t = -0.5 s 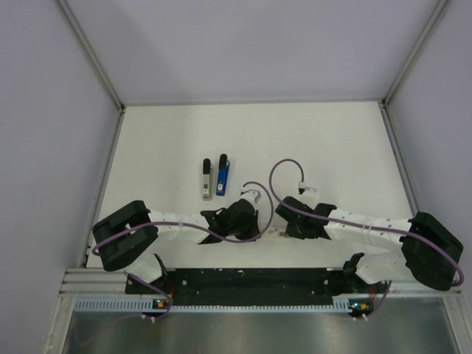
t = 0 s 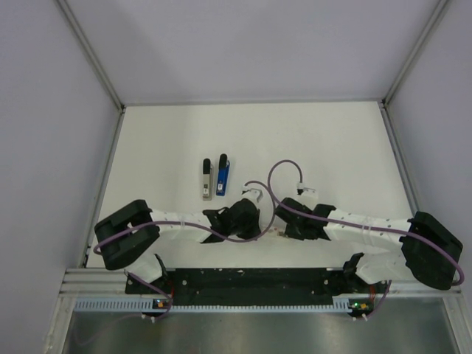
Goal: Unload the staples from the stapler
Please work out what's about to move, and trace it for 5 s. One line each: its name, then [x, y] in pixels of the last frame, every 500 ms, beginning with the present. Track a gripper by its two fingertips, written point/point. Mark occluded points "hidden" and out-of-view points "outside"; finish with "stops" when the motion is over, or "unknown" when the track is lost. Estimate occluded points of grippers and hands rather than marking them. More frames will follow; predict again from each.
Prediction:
robot's left gripper: [260, 233]/[260, 233] [252, 228]/[252, 228] [257, 224]/[257, 224] [262, 227]/[262, 227] [264, 230]/[264, 230] [263, 230]/[263, 230] [261, 231]/[261, 231] [264, 233]/[264, 233] [264, 233]/[264, 233] [260, 231]/[260, 231] [235, 198]/[256, 205]
robot's right gripper: [290, 232]/[290, 232] [289, 230]/[294, 230] [297, 228]/[299, 228] [298, 234]/[298, 234] [295, 233]/[295, 233] [294, 233]/[294, 233] [292, 233]/[292, 233] [288, 231]/[288, 231] [281, 228]/[282, 228] [288, 224]/[294, 224] [287, 190]/[314, 192]

